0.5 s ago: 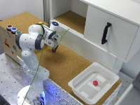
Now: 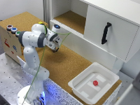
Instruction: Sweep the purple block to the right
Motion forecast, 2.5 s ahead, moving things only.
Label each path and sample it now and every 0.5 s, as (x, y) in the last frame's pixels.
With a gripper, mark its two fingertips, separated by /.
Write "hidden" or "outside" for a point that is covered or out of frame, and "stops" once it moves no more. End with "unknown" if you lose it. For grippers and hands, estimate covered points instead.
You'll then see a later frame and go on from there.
purple block: (54, 51) (56, 52) (59, 53) (62, 55) (65, 57) (67, 58)
gripper: (52, 45)/(52, 45) (54, 47)/(54, 47) (57, 49)/(57, 49) (60, 51)/(60, 51) (64, 53)/(64, 53) (68, 56)/(68, 56)

